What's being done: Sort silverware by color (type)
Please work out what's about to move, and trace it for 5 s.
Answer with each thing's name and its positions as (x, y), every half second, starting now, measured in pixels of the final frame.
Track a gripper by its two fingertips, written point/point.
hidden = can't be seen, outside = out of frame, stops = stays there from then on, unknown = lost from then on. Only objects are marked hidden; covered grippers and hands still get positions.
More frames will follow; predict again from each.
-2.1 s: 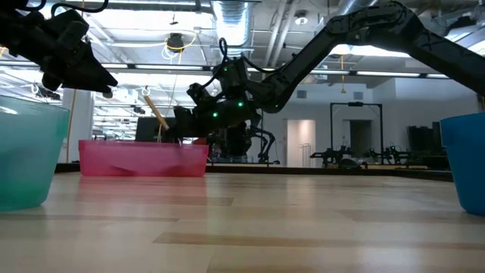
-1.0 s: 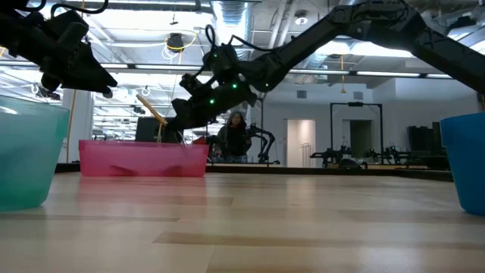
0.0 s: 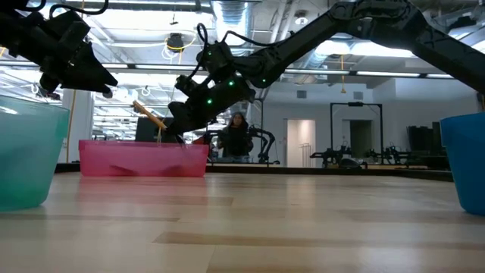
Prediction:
wooden utensil: (156, 121) (155, 126) (155, 132) (154, 137) (152, 142) (146, 143) (142, 141) (141, 145) hidden hidden hidden
robot's right gripper: (166, 131)/(167, 131) (165, 137)/(167, 137) (167, 134)/(168, 134) (171, 143)/(173, 142) (170, 151)/(171, 150) (166, 148)/(167, 147) (165, 147)/(166, 146) (165, 153)/(166, 151) stops

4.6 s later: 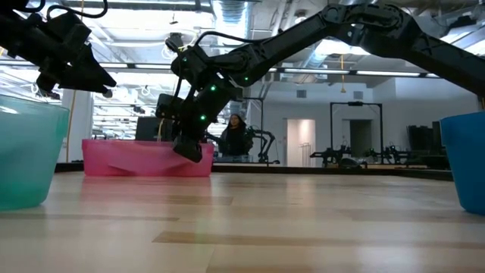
robot's left gripper: (109, 91)/(116, 86) (109, 91)/(116, 86) (109, 91)/(116, 86) (109, 91)/(116, 86) (109, 91)/(116, 86) (109, 91)/(116, 86) (109, 92)/(116, 86) (108, 98)/(113, 91) (108, 97)/(113, 91) (116, 86)/(121, 78) (122, 70)/(126, 60)
robot's right gripper: (168, 155)/(168, 153) (167, 155)/(168, 153) (167, 154)/(168, 152) (167, 155)/(168, 151) (165, 153)/(168, 148) (159, 116)/(162, 112) (186, 71)/(188, 68) (240, 48)/(239, 48) outside outside outside

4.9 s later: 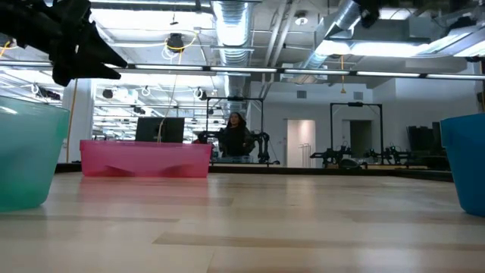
robot's left gripper: (121, 77)/(126, 67) (110, 39)/(114, 26) (112, 53)/(110, 37) (111, 56)/(101, 36) (96, 50)/(81, 32) (103, 44)/(85, 28) (123, 62)/(109, 50) (128, 69)/(117, 58) stops
robot's right gripper: outside (372, 4)/(366, 14) (389, 15)/(381, 25) (395, 31)/(385, 41) (395, 49)/(386, 57) (388, 61)/(381, 67) (382, 75)/(376, 80) (389, 79)/(381, 83) stops

